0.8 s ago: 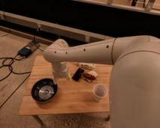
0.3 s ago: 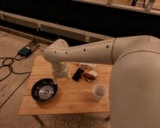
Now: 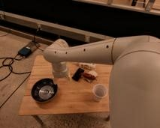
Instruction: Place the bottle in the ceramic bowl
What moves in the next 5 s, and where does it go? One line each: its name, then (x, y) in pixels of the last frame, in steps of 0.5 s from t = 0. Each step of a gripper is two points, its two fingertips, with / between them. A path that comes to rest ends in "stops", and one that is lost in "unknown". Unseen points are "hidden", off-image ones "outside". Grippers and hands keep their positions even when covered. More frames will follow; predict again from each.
robot's right gripper: (56, 85)/(71, 83) (56, 85)/(71, 83) (56, 85)/(71, 83) (56, 85)/(71, 83) (60, 83)/(75, 81) (71, 81)/(84, 77) (79, 77)/(89, 71) (80, 73)/(89, 66) (83, 70)/(91, 64) (85, 69)/(92, 63) (85, 69)/(92, 62)

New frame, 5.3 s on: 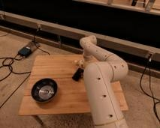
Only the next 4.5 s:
clear plastic bottle with white cap: (86, 65) (87, 64) (83, 62) (78, 61) (65, 68) (54, 73) (48, 78) (45, 80) (45, 82) (45, 84)
robot's right gripper: (85, 70)/(91, 63) (86, 68)/(89, 65) (87, 63)/(88, 63) (79, 62)/(80, 62) (69, 68)/(70, 67) (55, 76)/(56, 75) (48, 79)/(49, 79) (45, 84)/(47, 83) (41, 89)/(51, 82) (40, 90)/(53, 81)

